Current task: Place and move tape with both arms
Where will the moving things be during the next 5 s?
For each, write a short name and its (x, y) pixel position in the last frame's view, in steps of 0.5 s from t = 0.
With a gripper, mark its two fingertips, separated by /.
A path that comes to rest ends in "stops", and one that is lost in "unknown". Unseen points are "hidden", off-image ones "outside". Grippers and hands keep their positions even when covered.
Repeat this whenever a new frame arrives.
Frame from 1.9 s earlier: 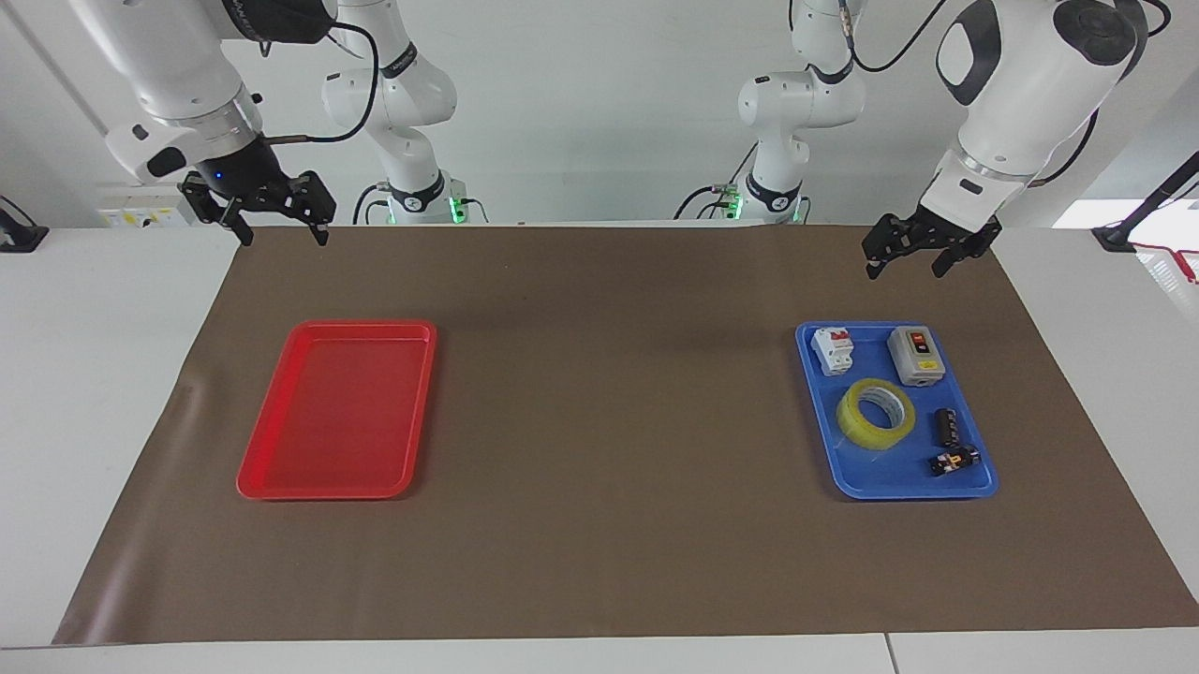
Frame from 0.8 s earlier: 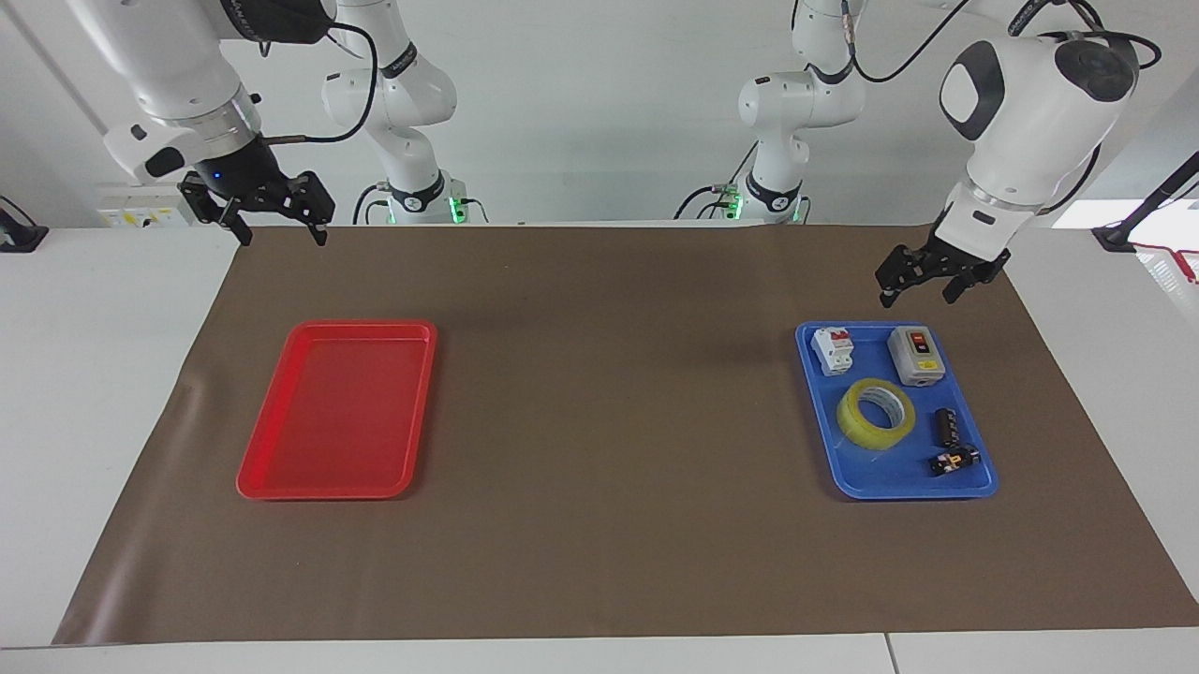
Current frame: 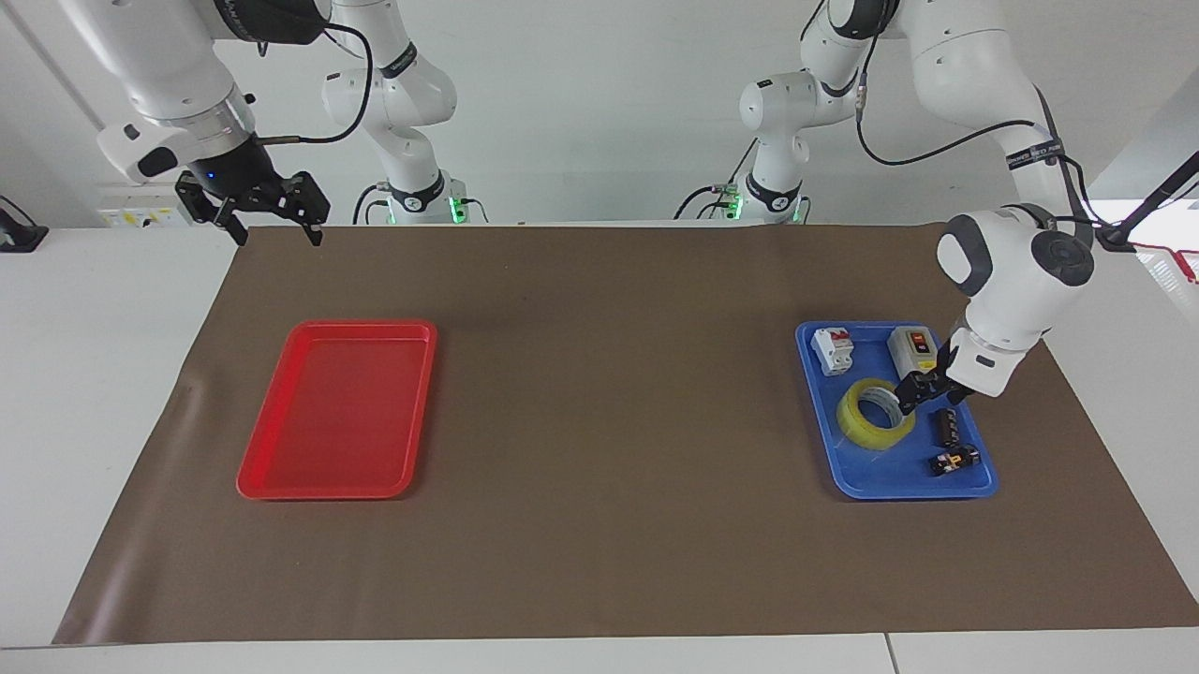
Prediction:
yellow tape roll: (875, 414) (875, 414) (878, 412) (880, 390) (722, 393) (614, 416) stops
robot's left gripper: (907, 409)/(953, 400) (895, 408)/(937, 399) (899, 409)/(912, 406) (911, 392)/(922, 390) (757, 383)/(768, 378) (632, 406)/(642, 401) (627, 405)/(648, 395) (744, 377)/(792, 352) (874, 298)/(932, 291) (863, 272)/(921, 267) (874, 272)/(932, 266)
robot's right gripper: (245, 239)/(314, 240) (245, 239)/(314, 240) (245, 239)/(314, 240) (245, 239)/(314, 240) (245, 239)/(314, 240) (245, 239)/(314, 240) (246, 241)/(316, 242) (273, 272)/(342, 270) (474, 354)/(535, 350) (556, 398)/(609, 392) (560, 427)/(610, 419)

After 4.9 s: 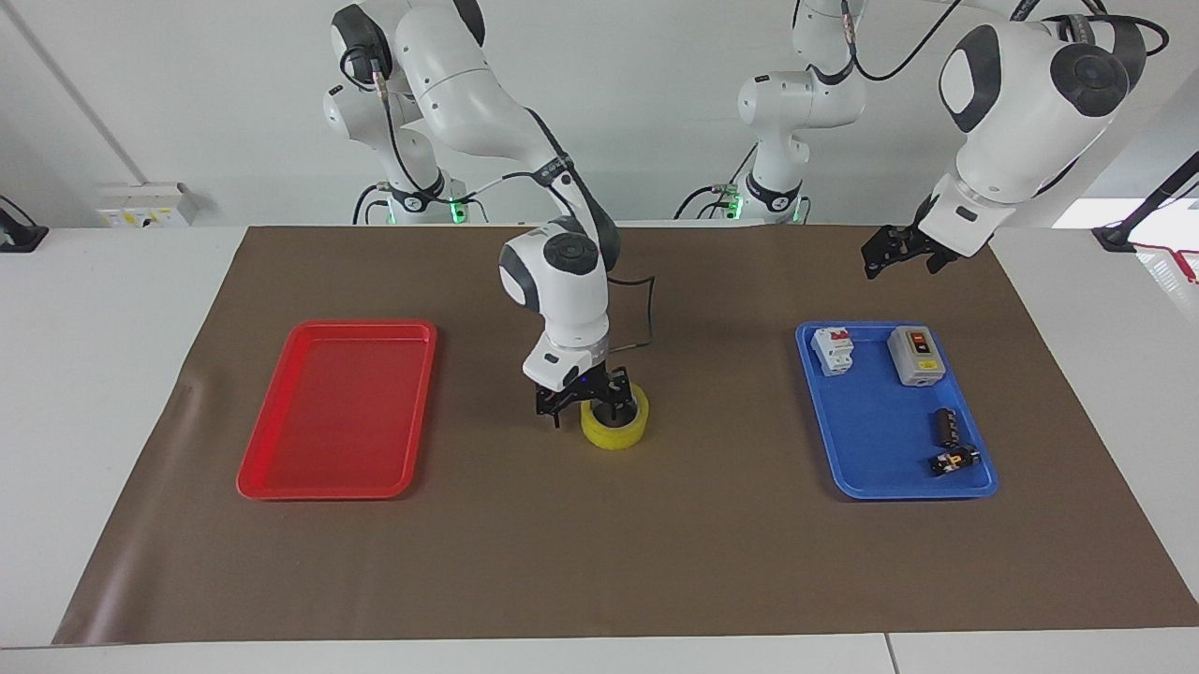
yellow tape roll: (614, 414) (600, 416) (514, 410) (377, 404) (336, 403) (343, 395) stops
robot's right gripper: (559, 426)/(610, 419) (577, 430)/(592, 428) (493, 422)/(506, 421) (326, 422)/(340, 418) (301, 420)/(313, 416) (312, 415)/(324, 411) (304, 414)/(337, 405) (252, 340)/(316, 338) (211, 234)/(280, 241) (215, 232)/(281, 243) (246, 233)/(315, 240)

